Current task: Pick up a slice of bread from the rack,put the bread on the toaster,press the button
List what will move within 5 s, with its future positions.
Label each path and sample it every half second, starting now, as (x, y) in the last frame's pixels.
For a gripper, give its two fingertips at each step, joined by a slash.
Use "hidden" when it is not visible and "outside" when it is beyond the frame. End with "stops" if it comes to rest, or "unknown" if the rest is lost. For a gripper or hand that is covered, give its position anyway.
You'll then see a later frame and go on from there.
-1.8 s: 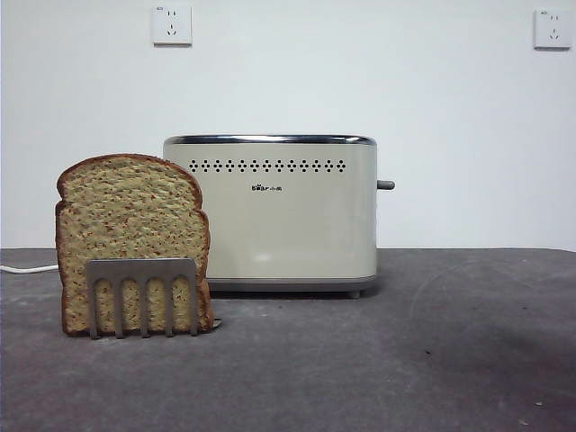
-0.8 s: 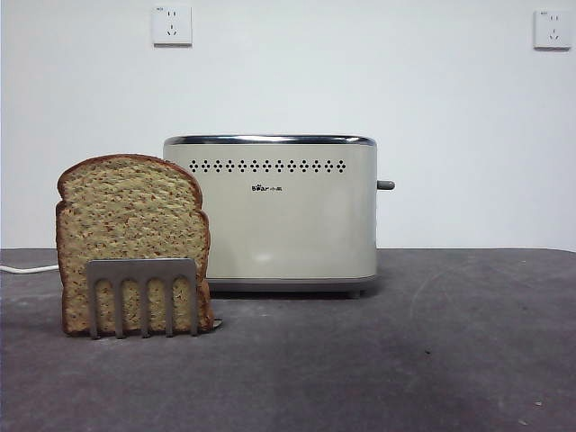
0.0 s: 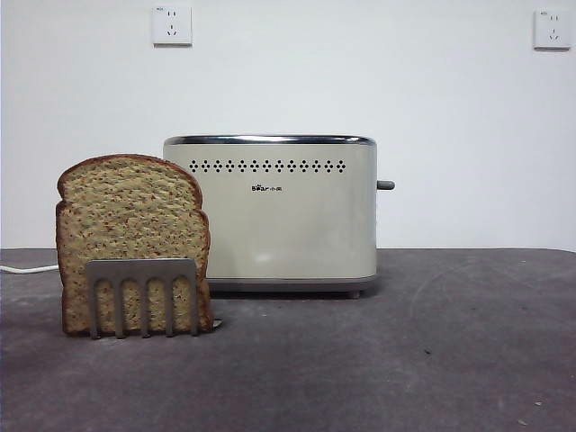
slice of brown bread: (132, 245) (132, 245) (132, 245) (132, 245) (131, 245) (143, 175) (194, 46) (248, 40) (257, 91) (261, 128) (266, 164)
grey toaster lever: (385, 185) (385, 185) (385, 185) (385, 185) (385, 185) (385, 185) (385, 185) (385, 185) (385, 185) (385, 191) (385, 200)
left gripper: outside outside (107, 63)/(113, 43) (126, 184)/(139, 171) (134, 190)/(140, 178) (144, 114)/(147, 109) (156, 21)/(158, 16) (254, 26)/(256, 23) (254, 54)/(257, 51) (261, 94)/(264, 92) (270, 129)/(273, 126)

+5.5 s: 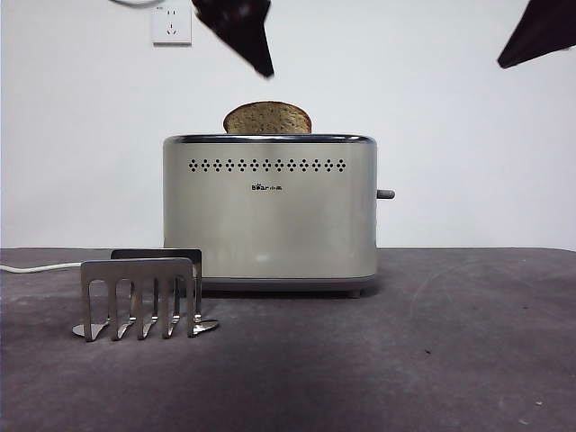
slice of brown bread: (268, 157) (268, 157) (268, 157) (268, 157) (268, 161) (268, 184) (268, 183) (268, 174) (265, 147) stops
grey toaster lever: (386, 194) (386, 194) (386, 194) (386, 195) (387, 201) (386, 227) (386, 224) (386, 209) (385, 185) stops
right gripper: (503, 67)/(499, 61) (423, 108)/(420, 104) (396, 157)/(394, 154) (389, 186)/(387, 182) (383, 195)/(381, 191) (378, 220)/(376, 216) (379, 218)/(377, 214) (393, 179)/(390, 176) (443, 16)/(440, 12) outside outside

